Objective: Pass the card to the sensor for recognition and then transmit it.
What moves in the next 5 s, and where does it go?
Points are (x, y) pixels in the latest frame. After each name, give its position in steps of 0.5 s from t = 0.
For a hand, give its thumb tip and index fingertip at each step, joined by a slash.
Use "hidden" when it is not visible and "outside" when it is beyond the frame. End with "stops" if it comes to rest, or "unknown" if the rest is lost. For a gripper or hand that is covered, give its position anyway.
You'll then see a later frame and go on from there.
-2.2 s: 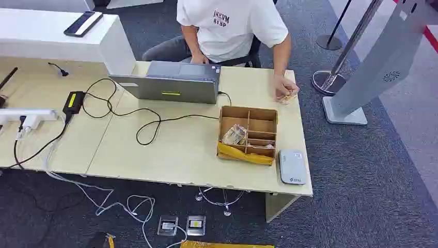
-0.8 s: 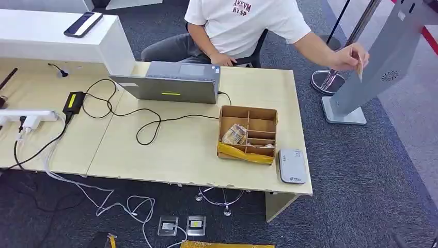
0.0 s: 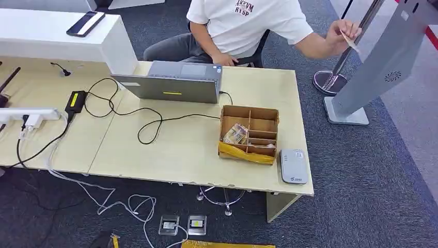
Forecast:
beige printed card: (350, 42) (349, 24) (332, 51) (328, 59) (322, 54) (317, 56) (322, 78) (330, 110) (326, 128) (316, 141) (307, 153)
human hand on the right: (341, 37)/(344, 32) (338, 24)/(340, 19) (321, 48)/(319, 43) (314, 57)/(318, 53) (299, 60)/(303, 58) (267, 79)/(273, 82) (254, 102)/(258, 108) stops
robot hand: outside outside (350, 57)/(363, 8) (332, 62)/(337, 26) (326, 56)/(325, 41) (324, 56)/(325, 49) (328, 78)/(329, 71) (336, 111)/(337, 104) (332, 130)/(332, 123) (323, 142)/(322, 136) (313, 155)/(312, 149)

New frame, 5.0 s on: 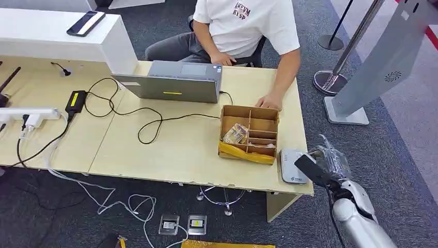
beige printed card: (307, 153) (306, 152) (305, 150) (303, 149) (320, 93) (329, 50) (309, 60) (290, 69) (271, 85) (265, 89) (264, 89)
human hand on the right: (257, 105)/(261, 109) (258, 105)/(262, 109) (259, 104)/(263, 108) (260, 104)/(264, 108) (295, 73)/(298, 81) (320, 50)/(321, 60) (304, 57)/(307, 65) (289, 65)/(293, 70) (271, 77)/(278, 85) (273, 96)/(277, 103) (267, 103)/(272, 108)
robot hand: (313, 155)/(312, 149) (312, 153)/(311, 147) (310, 150)/(309, 145) (309, 148)/(308, 143) (325, 93)/(325, 87) (334, 51)/(336, 41) (313, 60)/(324, 40) (291, 70)/(311, 38) (282, 89)/(304, 55) (272, 122)/(288, 83) (261, 144)/(270, 110)

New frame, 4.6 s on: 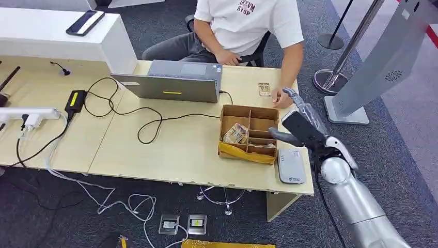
beige printed card: (262, 146) (262, 146) (262, 146) (262, 146) (262, 146) (262, 146) (261, 145) (260, 144) (273, 120) (303, 65) (301, 56)
human hand on the right: (274, 100)/(278, 106) (265, 104)/(271, 108) (265, 105)/(271, 109) (265, 105)/(272, 110) (264, 105)/(272, 110) (264, 105)/(272, 110) (264, 106)/(271, 111) (264, 108)/(270, 112) (266, 100)/(270, 106) (285, 69)/(280, 87) (293, 56)/(294, 67)
robot hand: (270, 129)/(284, 89) (259, 148)/(267, 115) (259, 156)/(269, 119) (258, 156)/(269, 117) (256, 156)/(266, 120) (255, 157)/(263, 123) (260, 151)/(261, 133) (264, 146)/(260, 139) (278, 120)/(275, 114) (310, 65)/(307, 58) (308, 58)/(305, 49)

